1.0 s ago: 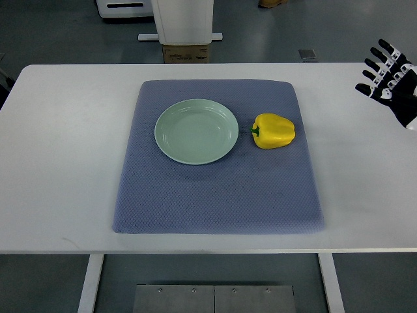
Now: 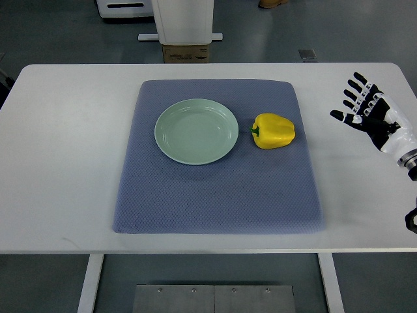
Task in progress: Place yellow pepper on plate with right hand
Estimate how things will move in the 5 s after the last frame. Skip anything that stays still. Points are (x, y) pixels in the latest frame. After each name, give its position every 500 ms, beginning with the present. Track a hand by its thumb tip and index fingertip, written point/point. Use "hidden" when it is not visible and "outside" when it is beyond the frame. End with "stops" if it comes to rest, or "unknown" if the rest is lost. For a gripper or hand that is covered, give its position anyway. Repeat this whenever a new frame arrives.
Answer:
yellow bell pepper: (274, 131) (274, 131) (274, 131) (274, 131) (274, 131) (269, 129) (259, 116) (240, 111) (218, 117) (213, 127) (214, 128)
black and white robot hand: (331, 113)/(344, 102) (310, 118)/(326, 101) (295, 137)/(308, 102) (278, 149)/(269, 96) (274, 152)/(258, 105) (268, 145)/(254, 108) (257, 131)/(244, 97) (238, 126)/(225, 91) (216, 132)/(203, 97) (212, 142)/(196, 102) (211, 140)/(197, 83)

